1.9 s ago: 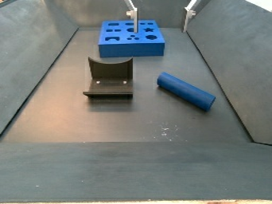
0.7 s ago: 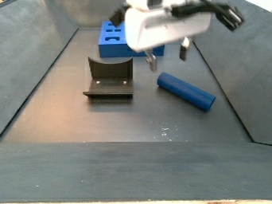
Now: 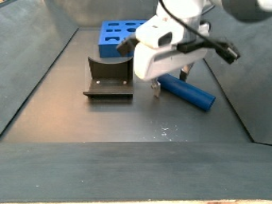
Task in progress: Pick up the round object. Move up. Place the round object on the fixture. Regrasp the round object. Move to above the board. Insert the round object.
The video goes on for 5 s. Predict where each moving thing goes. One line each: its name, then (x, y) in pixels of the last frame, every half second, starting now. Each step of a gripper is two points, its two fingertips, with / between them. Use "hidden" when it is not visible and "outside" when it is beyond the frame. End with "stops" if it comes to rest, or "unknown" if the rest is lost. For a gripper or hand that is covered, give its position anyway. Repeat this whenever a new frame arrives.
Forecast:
blue cylinder: (186, 92) (184, 95) (183, 95) (186, 91) (189, 78) (194, 60) (200, 38) (188, 31) (159, 35) (134, 33) (119, 27)
gripper: (158, 94)/(180, 84) (165, 91)/(174, 87) (164, 90)/(174, 85) (165, 89)/(175, 84) (167, 74)/(177, 70) (169, 57)/(180, 53) (173, 34)/(186, 30) (159, 29)/(175, 28) (139, 31)/(157, 32) (122, 33)/(140, 35) (110, 18)/(126, 19)

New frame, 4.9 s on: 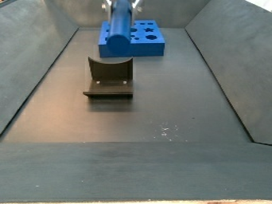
blue cylinder: (119, 27) (115, 26) (112, 25) (113, 29) (113, 45) (113, 60) (111, 63) stops
gripper: (112, 20)/(128, 22) (103, 15)/(119, 17) (104, 14)/(119, 14) (105, 11)/(120, 11) (105, 20)/(120, 19) (106, 44)/(119, 44) (97, 47)/(127, 47) (93, 25)/(126, 26) outside outside outside

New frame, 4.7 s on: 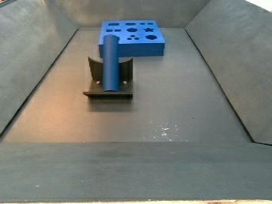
blue cylinder: (111, 63) (111, 63) (111, 63) (111, 63) (111, 63) (111, 63) (111, 63) (111, 63) (109, 61) (119, 44) (131, 24)
gripper: outside outside outside outside outside outside (91, 16)/(126, 13) (94, 41)/(126, 39) (102, 47)/(116, 46) (94, 26)/(110, 26) outside

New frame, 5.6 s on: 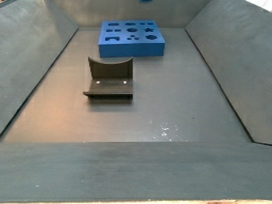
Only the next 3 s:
blue cylinder: (146, 0) hidden hidden hidden (137, 4) (135, 9) (133, 13)

